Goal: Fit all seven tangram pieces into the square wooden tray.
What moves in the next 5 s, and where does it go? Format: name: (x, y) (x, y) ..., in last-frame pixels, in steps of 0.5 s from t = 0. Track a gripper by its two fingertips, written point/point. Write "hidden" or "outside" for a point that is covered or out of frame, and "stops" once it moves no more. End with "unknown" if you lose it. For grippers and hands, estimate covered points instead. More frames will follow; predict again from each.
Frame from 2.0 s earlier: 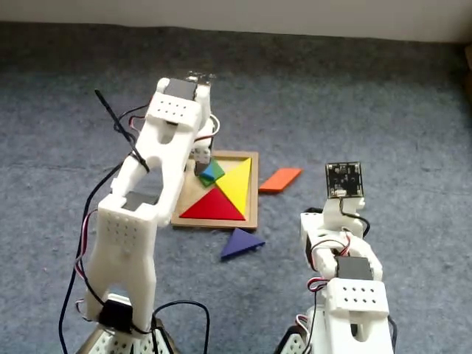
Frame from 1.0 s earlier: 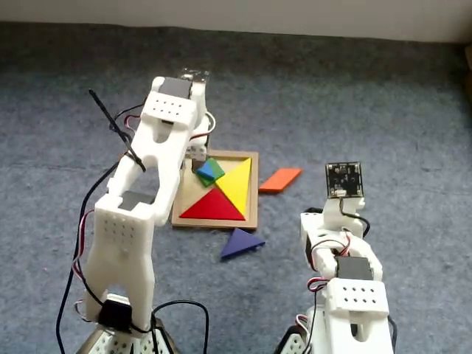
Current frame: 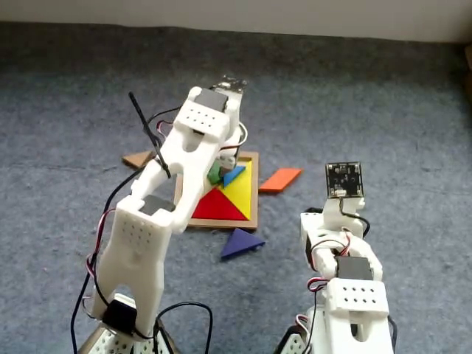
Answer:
small blue triangle: (231, 175) (229, 173) (229, 174) hidden hidden (223, 173) (226, 169) (236, 165) (244, 166) stops
left gripper: (218, 176)/(222, 177) (226, 173)/(230, 174) (232, 170)/(237, 172) (243, 176)/(247, 177) (227, 163)/(231, 165) (217, 165)/(221, 166) (217, 174)/(222, 176) (226, 168)/(231, 170) (237, 167)/(241, 169) (239, 163)/(243, 164) (237, 160)/(242, 161)

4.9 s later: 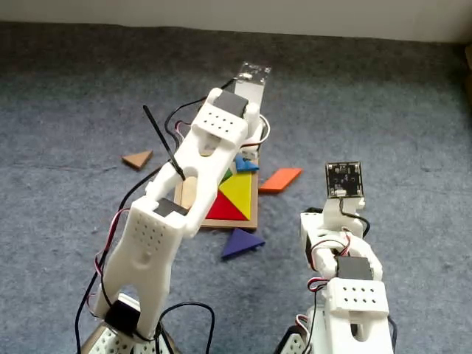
small blue triangle: (244, 165) (244, 165) (246, 165) (251, 163) (251, 162) (249, 161) (242, 159) (240, 160) (237, 162) stops
left gripper: (240, 159)/(245, 161) (226, 161)/(230, 162) (234, 164)/(238, 165) (237, 165)/(242, 167) (238, 157)/(243, 159) (237, 161)/(241, 162) (230, 154)/(235, 156) (233, 158)/(237, 159) (235, 162)/(240, 163) (235, 160)/(239, 162) (230, 152)/(234, 153)

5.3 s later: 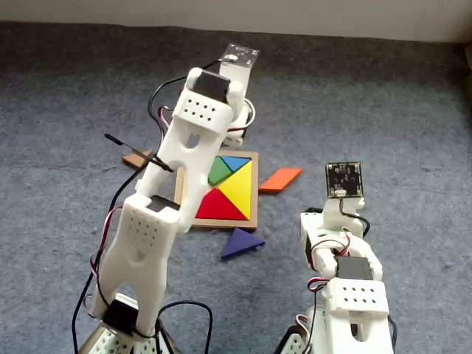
small brown triangle: (138, 159) hidden (138, 159) (138, 160) (140, 161) hidden hidden hidden (187, 182) hidden (204, 187)
left gripper: (226, 147)/(231, 148) (166, 142)/(182, 144) (130, 156)/(146, 167) (125, 156)/(138, 169) (131, 159)/(139, 169) (132, 159)/(140, 169) (133, 160)/(141, 170) (168, 167)/(176, 176) (179, 183)/(192, 186) (194, 188)/(209, 191) (196, 186)/(218, 189)

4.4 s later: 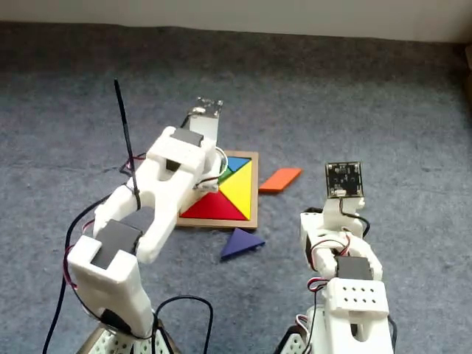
orange parallelogram: (280, 180) (280, 180) (280, 180) (280, 180) (280, 180) (280, 180) (280, 180) (278, 177) (266, 160) (249, 150) (212, 170)
left gripper: (194, 188)/(207, 191) (195, 186)/(216, 189) (193, 186)/(218, 190) (193, 187)/(218, 192) (206, 177)/(230, 183) (229, 169)/(254, 177) (264, 178)/(286, 189) (267, 174)/(282, 184) (257, 155)/(274, 165) (242, 144)/(260, 153) (206, 166)/(224, 172)
right gripper: (327, 237)/(336, 237) (327, 237)/(336, 237) (327, 237)/(336, 237) (327, 237)/(336, 237) (333, 237)/(342, 238) (348, 237)/(357, 239) (361, 237)/(369, 240) stops

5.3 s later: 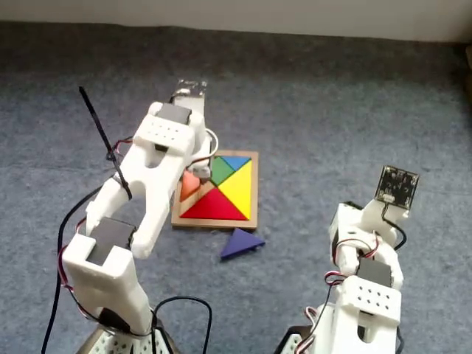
orange parallelogram: (190, 182) (186, 193) (188, 194) (187, 195) (187, 195) (190, 194) (190, 194) (190, 193) (190, 193) stops
left gripper: (184, 179)/(202, 184) (177, 189)/(197, 193) (173, 189)/(197, 193) (167, 190)/(191, 193) (160, 189)/(181, 192) (176, 193)/(194, 197) (186, 184)/(204, 187) (203, 208)/(221, 218) (220, 232)/(239, 249) (232, 233)/(251, 256) (236, 231)/(252, 253)

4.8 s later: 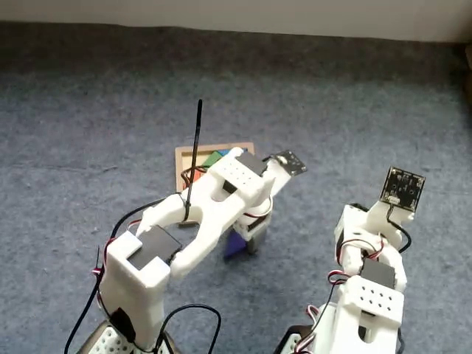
purple triangle: (240, 243) (240, 244) (240, 246) (239, 248) (234, 241) (212, 201) (190, 161) stops
left gripper: (235, 230)/(252, 253) (236, 233)/(252, 253) (236, 236)/(251, 255) (234, 239)/(250, 260) (229, 235)/(241, 249) (206, 195)/(219, 208) (183, 155)/(196, 168) (188, 149)/(203, 161) (180, 155)/(187, 162) (180, 157)/(185, 162) (190, 164)/(195, 169)

